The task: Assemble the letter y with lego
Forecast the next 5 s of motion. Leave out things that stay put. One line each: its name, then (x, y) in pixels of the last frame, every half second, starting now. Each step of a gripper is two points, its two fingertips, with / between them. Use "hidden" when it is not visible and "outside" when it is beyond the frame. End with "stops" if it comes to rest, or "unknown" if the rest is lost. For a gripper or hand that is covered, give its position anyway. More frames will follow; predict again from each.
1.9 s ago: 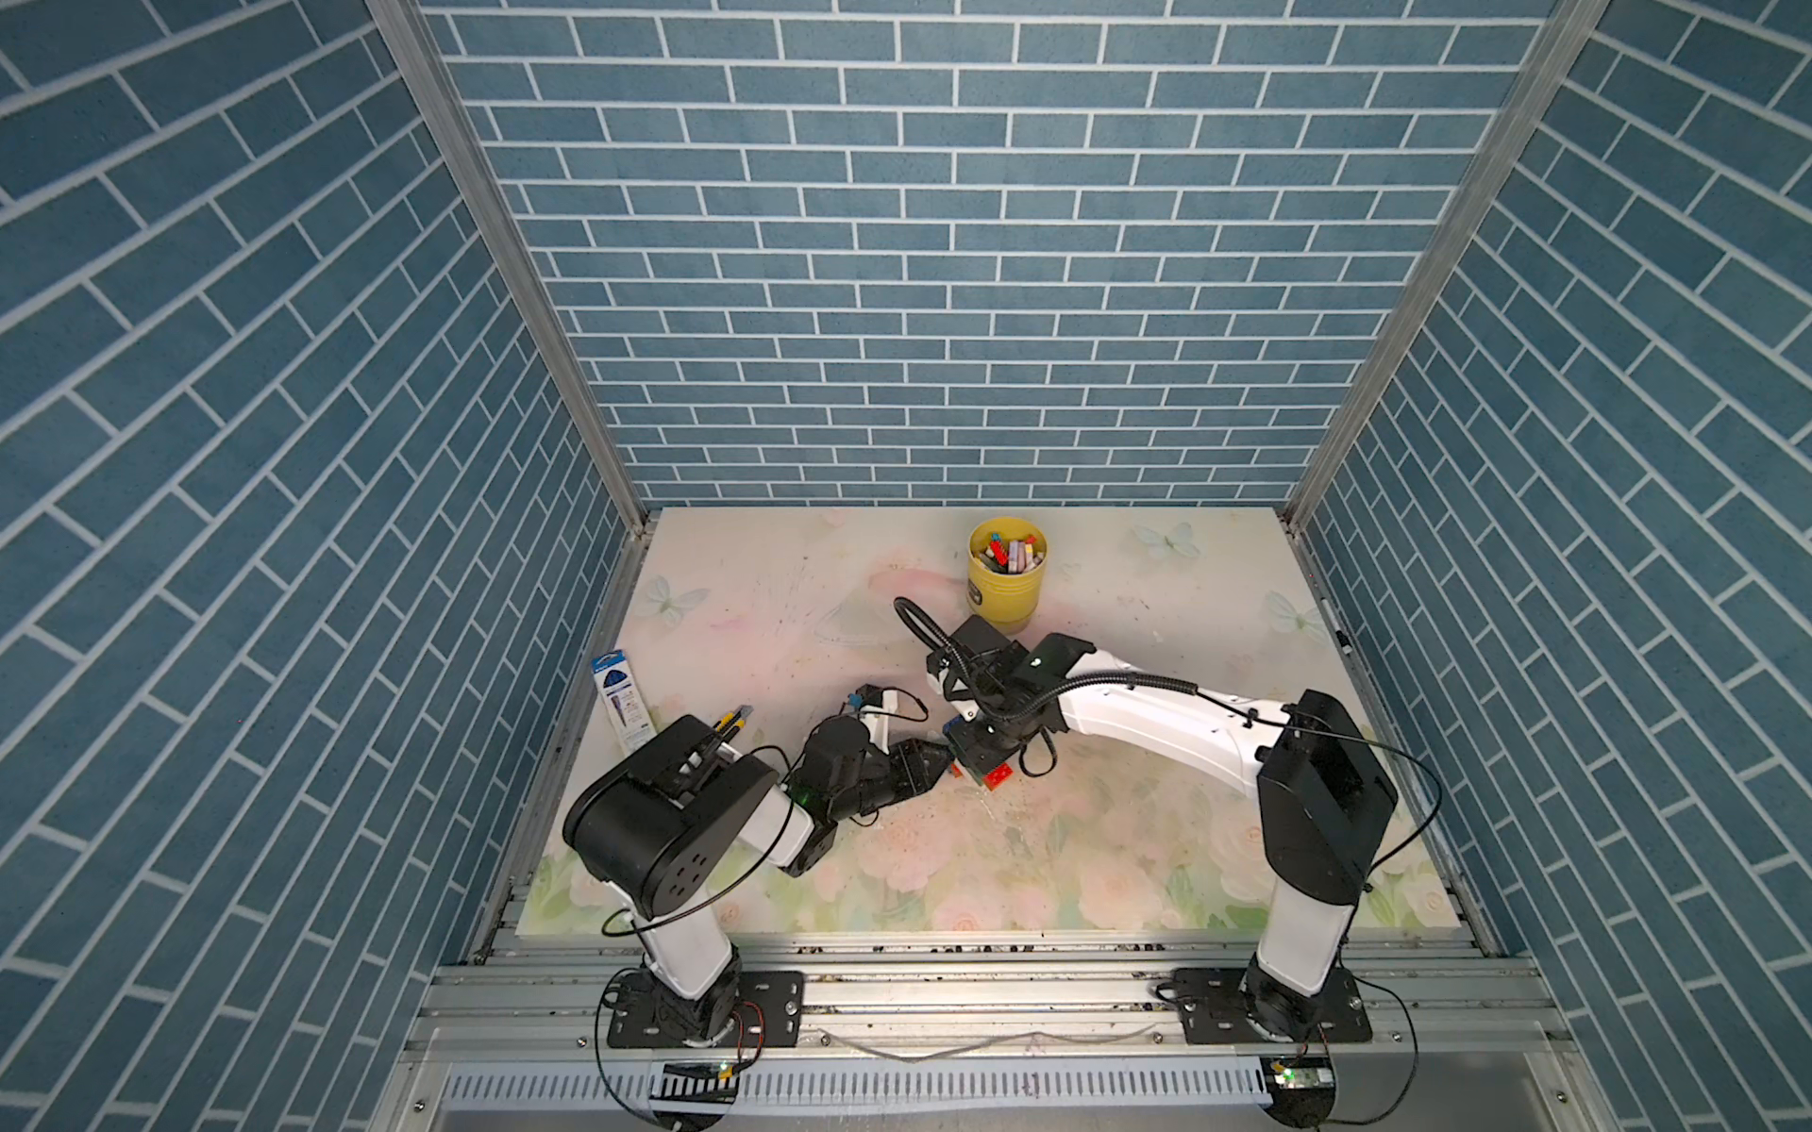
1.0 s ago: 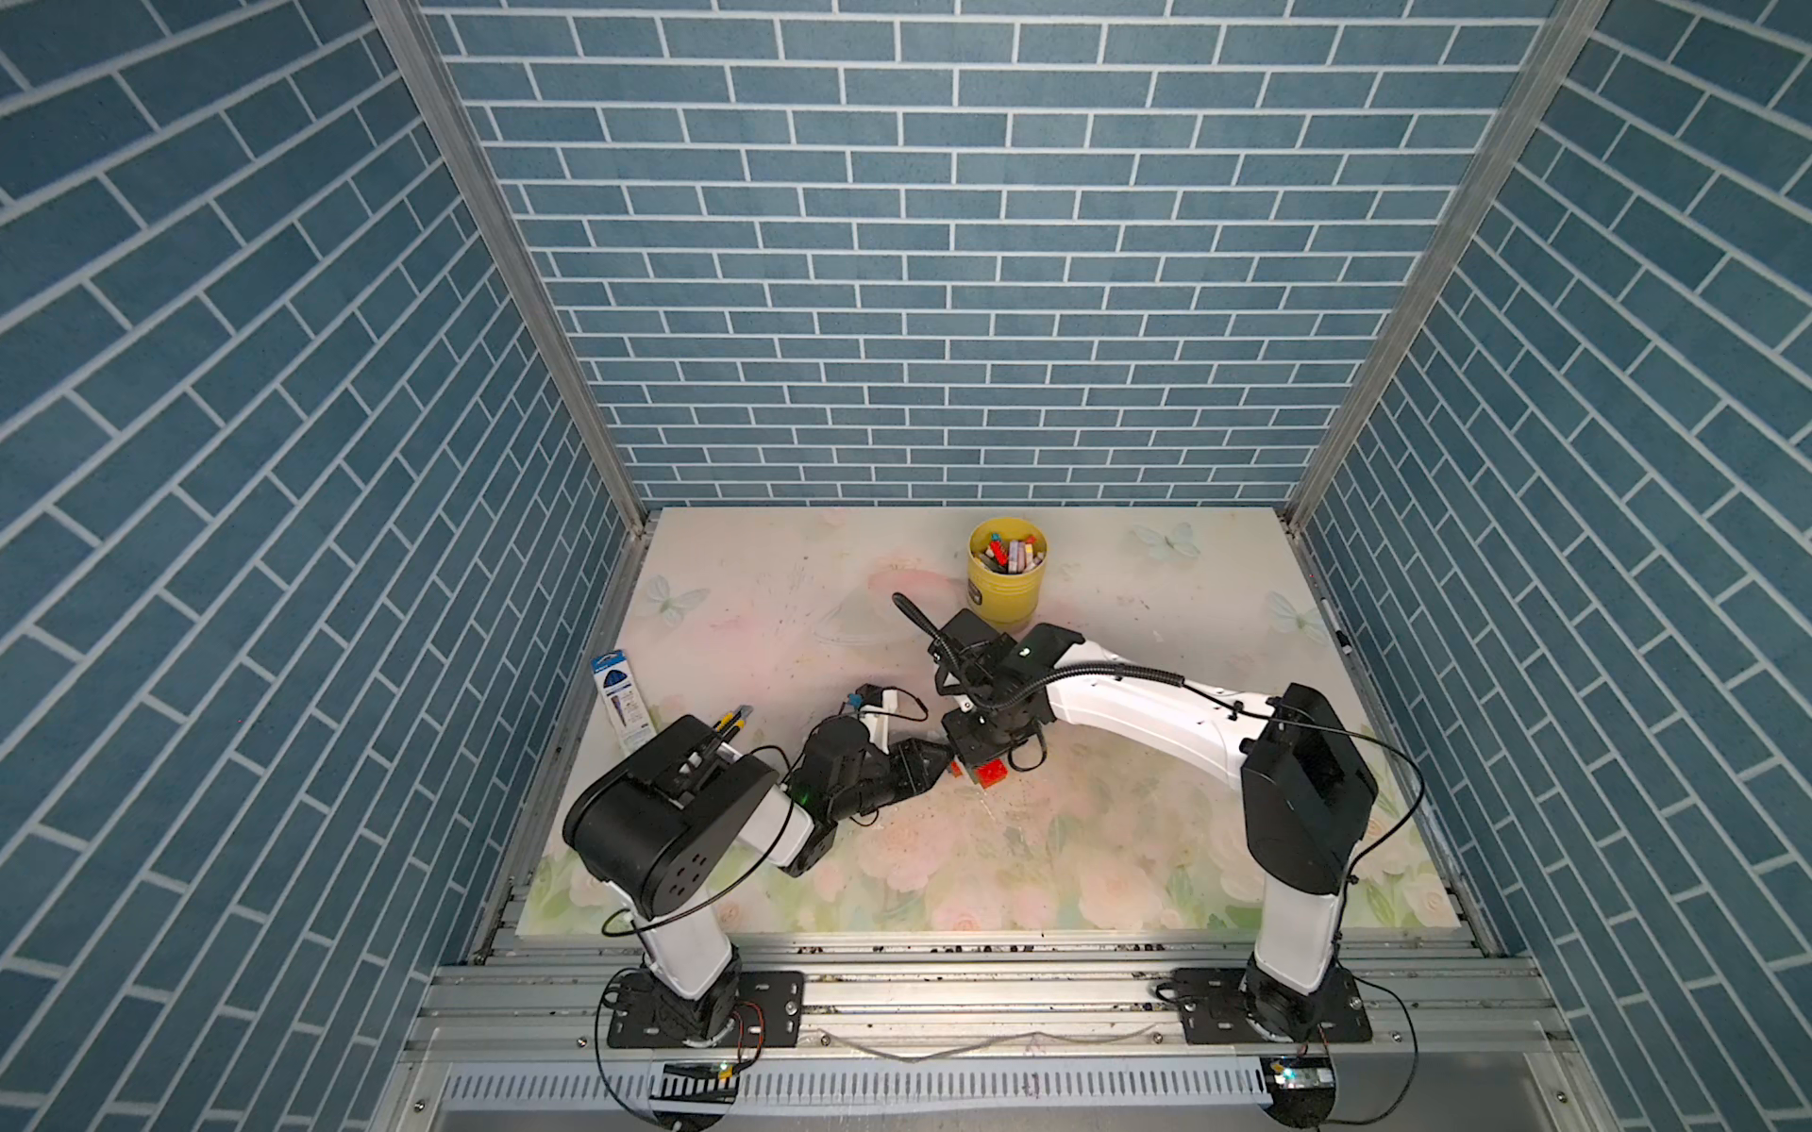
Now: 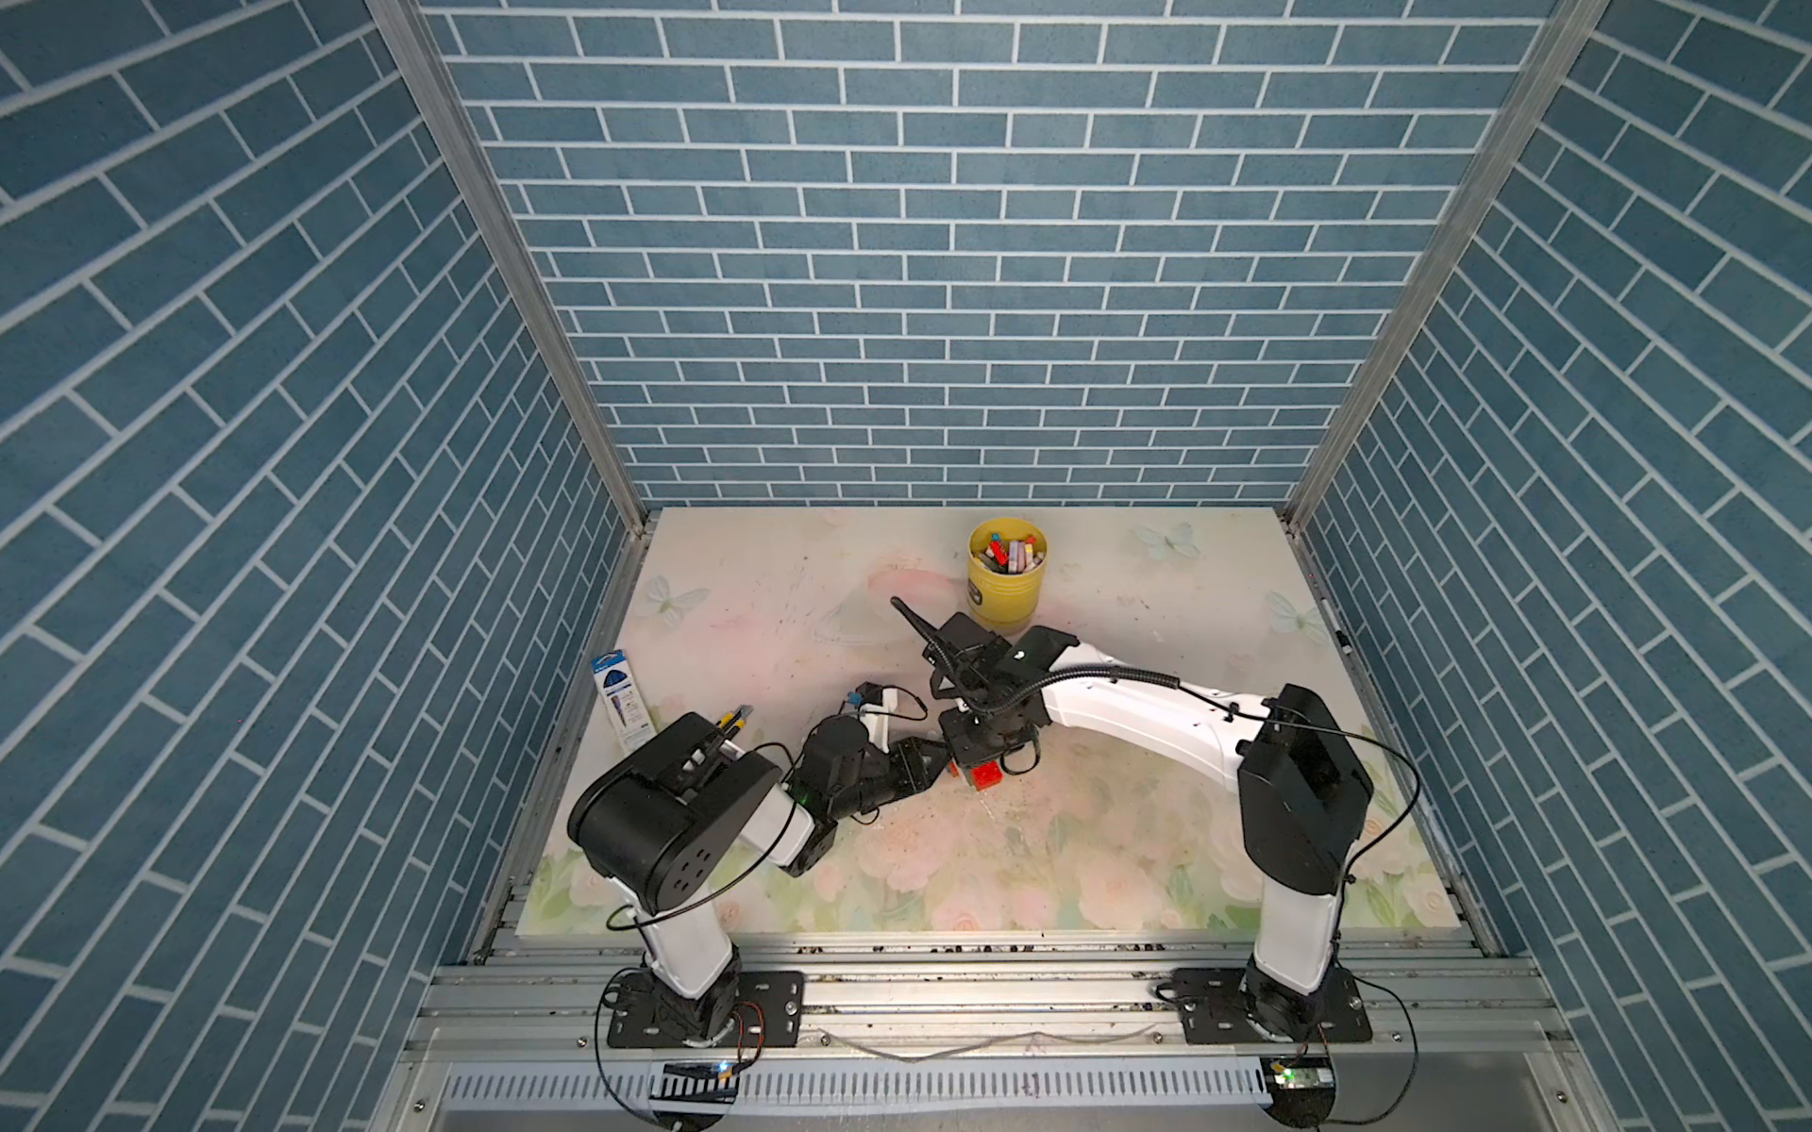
red, green, blue and white lego assembly: (971, 753) (994, 753) (1008, 758) (1008, 765) (1016, 766) (1026, 765) (1030, 764) (1029, 766) (1028, 767) (1018, 750) (1024, 749)
robot's left gripper: (940, 756)/(952, 752) (932, 760)/(949, 753) (928, 757)/(947, 750) (925, 786)/(936, 782) (949, 781)/(959, 778) (924, 791)/(945, 785) (930, 775)/(953, 765) stops
robot's right gripper: (958, 757)/(978, 749) (985, 744)/(1006, 737) (996, 764)/(1016, 757) (993, 765)/(1013, 758) (1005, 775)/(1025, 769) (1018, 763)/(1038, 758) (1017, 763)/(1037, 758) (1015, 767)/(1035, 762) (1015, 770)/(1035, 765) (1002, 753)/(1019, 743) (1011, 750)/(1027, 738)

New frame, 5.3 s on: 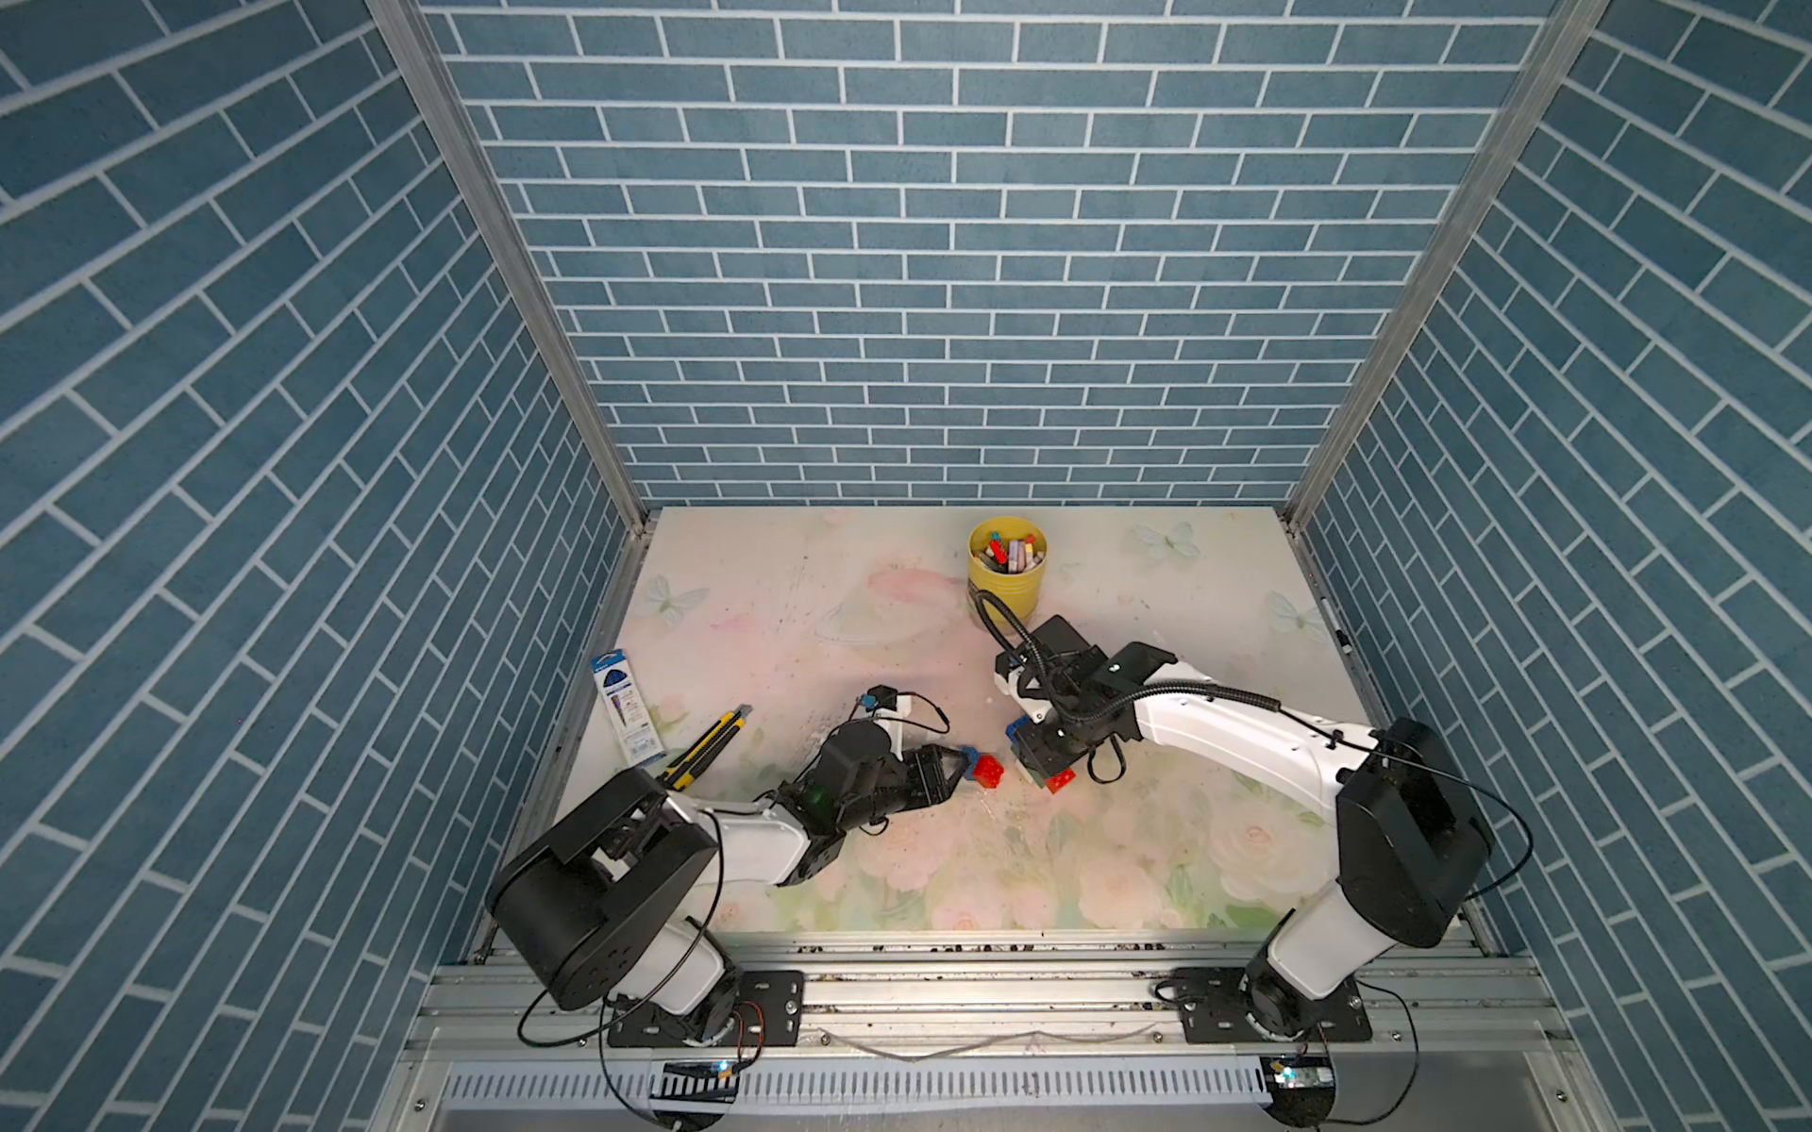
red, green, blue and white lego assembly: (1036, 758) (1036, 760) (1036, 761) (1038, 760) (1036, 761) (1026, 768) (998, 772) (1012, 771) (1022, 770) (1025, 770) (1009, 749)
robot's left gripper: (941, 766)/(968, 760) (942, 774)/(971, 768) (942, 770)/(968, 765) (938, 764)/(962, 759) (930, 762)/(957, 755) (898, 788)/(928, 778) (895, 793)/(926, 782) (927, 776)/(954, 765) stops
robot's right gripper: (1024, 762)/(1041, 750) (1026, 764)/(1043, 753) (1023, 762)/(1040, 751) (1026, 759)/(1043, 749) (1026, 760)/(1043, 750) (1015, 772)/(1032, 763) (985, 775)/(1002, 765) (1000, 768)/(1016, 758) (1011, 771)/(1028, 762) (1013, 771)/(1030, 762) (997, 745)/(1013, 733)

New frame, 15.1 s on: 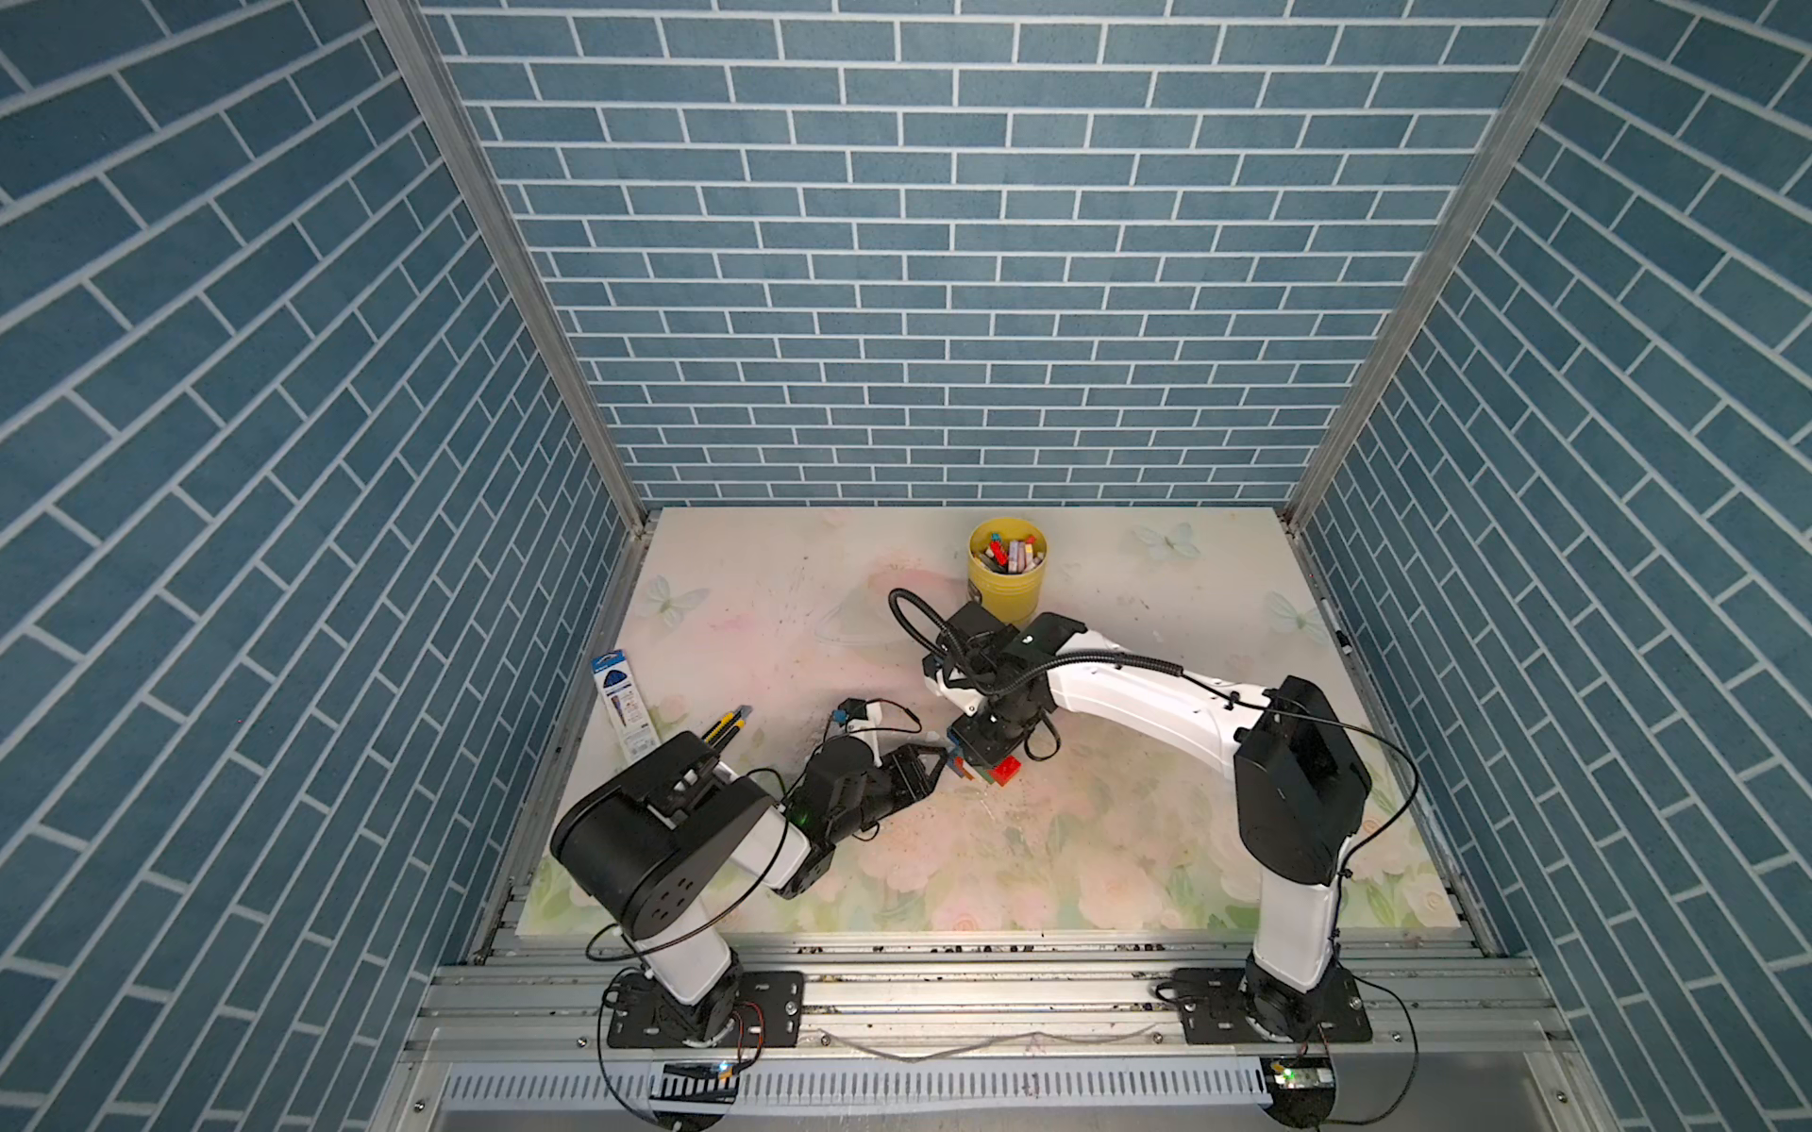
blue and red lego piece: (963, 761) (953, 758) (936, 754) stops
robot's left gripper: (922, 768)/(945, 755) (879, 781)/(907, 767) (844, 796)/(876, 779) stops
robot's right gripper: (971, 760)/(986, 746) (976, 748)/(992, 737) (965, 746)/(977, 740) (959, 747)/(968, 747) (963, 745)/(973, 748) (971, 737)/(984, 740) (1023, 745)/(1039, 747) (1015, 807)/(1026, 806) (1001, 746)/(1012, 746) (1013, 783)/(1025, 782) (1000, 787)/(1013, 785)

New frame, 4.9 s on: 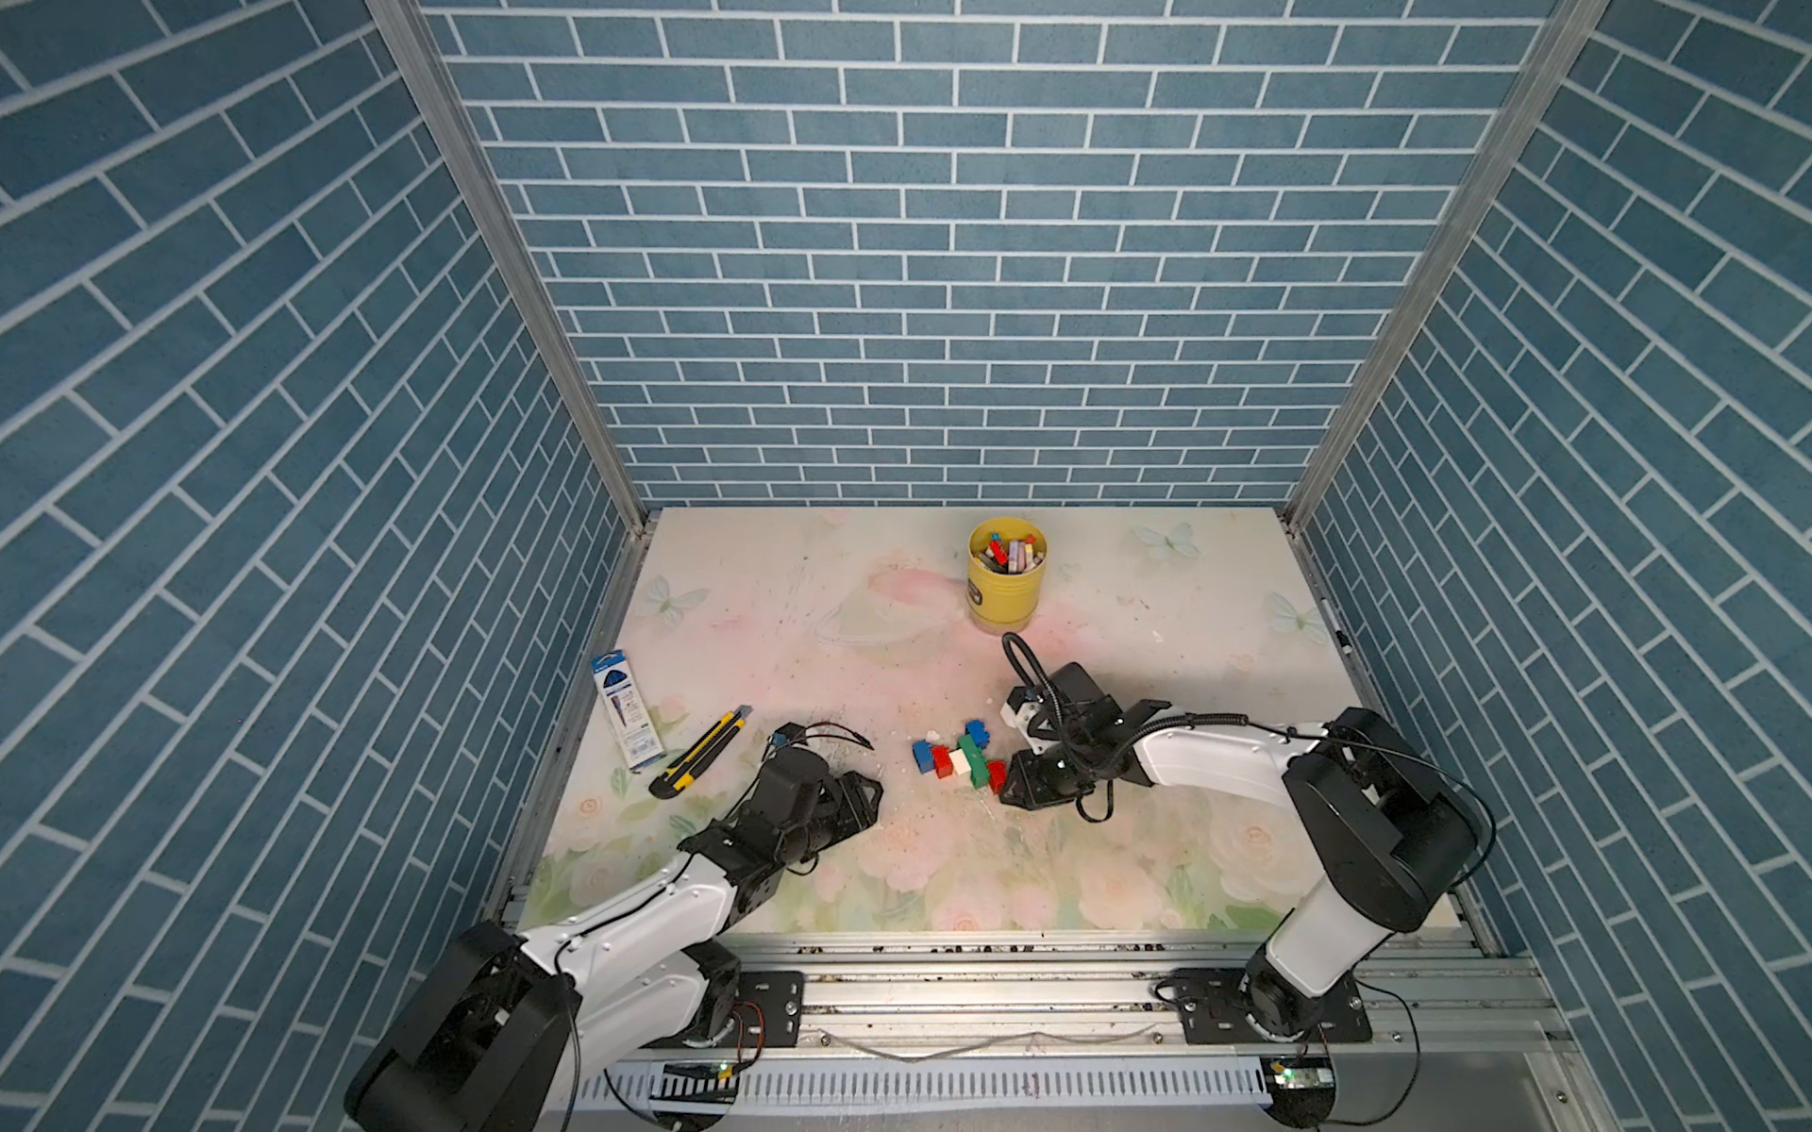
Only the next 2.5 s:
red, green, blue and white lego assembly: (977, 756) (960, 716) (948, 707) stops
robot's left gripper: (848, 804)/(881, 788) (846, 804)/(879, 788) (845, 804)/(878, 788) (828, 721)/(890, 699) (693, 657)/(767, 644) (690, 688)/(760, 681)
robot's right gripper: (1002, 798)/(1014, 796) (990, 738)/(1002, 737) (976, 713)/(992, 712) (1058, 681)/(1116, 680) (1227, 690)/(1302, 703) (1227, 681)/(1297, 698)

